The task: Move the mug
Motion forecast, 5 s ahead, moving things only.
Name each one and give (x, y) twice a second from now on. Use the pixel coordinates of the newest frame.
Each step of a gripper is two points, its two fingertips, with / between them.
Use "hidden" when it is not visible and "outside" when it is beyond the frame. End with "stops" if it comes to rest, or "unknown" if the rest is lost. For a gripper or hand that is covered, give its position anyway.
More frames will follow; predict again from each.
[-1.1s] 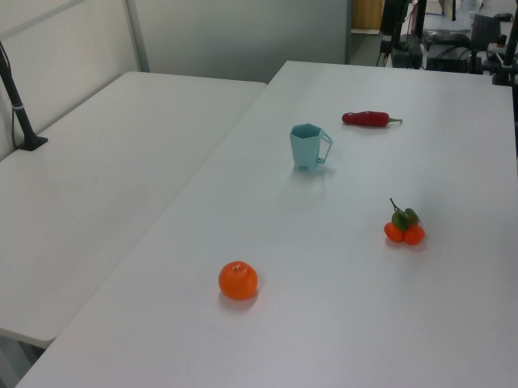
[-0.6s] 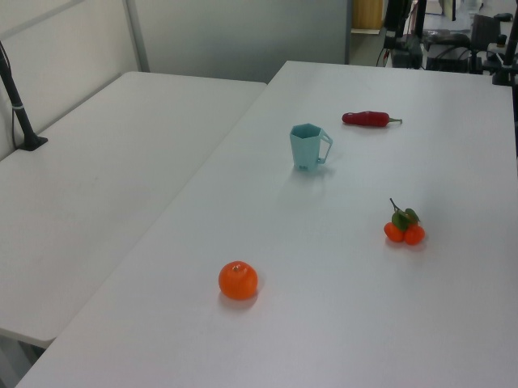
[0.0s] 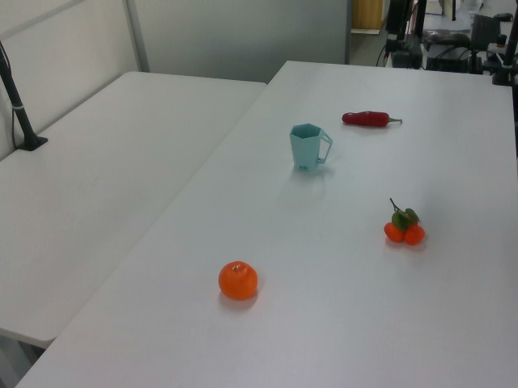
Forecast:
light blue mug: (308, 146) (308, 146) (308, 146) (308, 146) (308, 146) (308, 146) (308, 146) (305, 146) (305, 131) (313, 107) (354, 81)
gripper: (398, 40)/(389, 51) (389, 38)/(382, 50) (368, 60)/(362, 73) (361, 94)/(354, 108) (346, 121)/(339, 136) (336, 138)/(330, 153) (328, 146)/(322, 160) (326, 154)/(324, 160) (325, 153)/(323, 157) (333, 112)/(331, 116) (381, 82)/(379, 85)

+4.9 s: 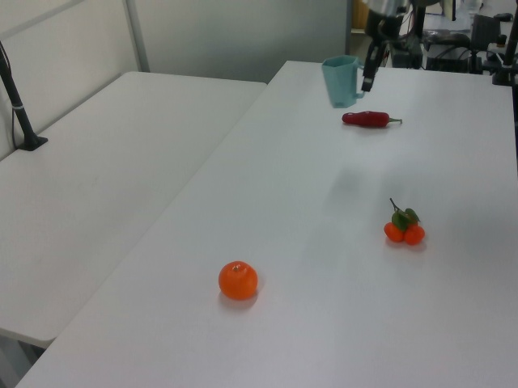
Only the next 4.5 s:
light blue mug: (343, 80) (389, 82) (402, 110) (403, 138) (397, 152) (396, 153) (400, 154) stops
gripper: (368, 87)/(367, 90) (414, 85)/(414, 88) (429, 113)/(429, 117) (428, 142)/(429, 146) (419, 156)/(419, 160) (419, 156)/(419, 161) (421, 154)/(422, 168) (426, 123)/(429, 137) (422, 62)/(415, 74) (410, 58)/(398, 69)

